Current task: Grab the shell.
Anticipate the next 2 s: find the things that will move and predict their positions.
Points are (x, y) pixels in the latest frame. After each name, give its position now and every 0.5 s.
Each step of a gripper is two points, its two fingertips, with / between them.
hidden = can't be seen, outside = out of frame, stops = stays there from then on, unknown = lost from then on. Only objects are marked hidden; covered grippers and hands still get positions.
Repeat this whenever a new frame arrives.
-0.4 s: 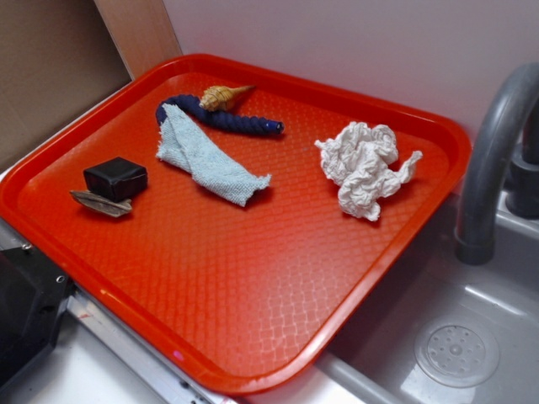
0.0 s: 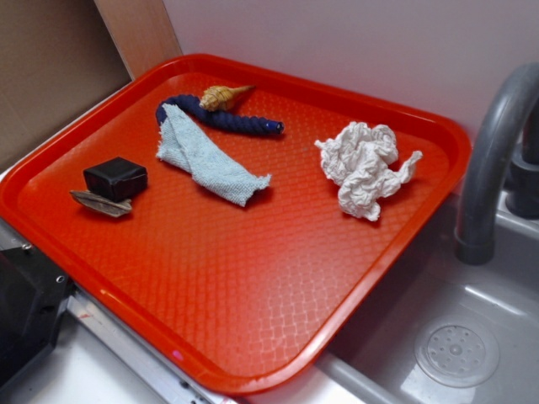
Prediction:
robot's right gripper: outside (16, 2)/outside (132, 23)/(178, 12) (196, 71)/(237, 72) (226, 101)/(260, 108)

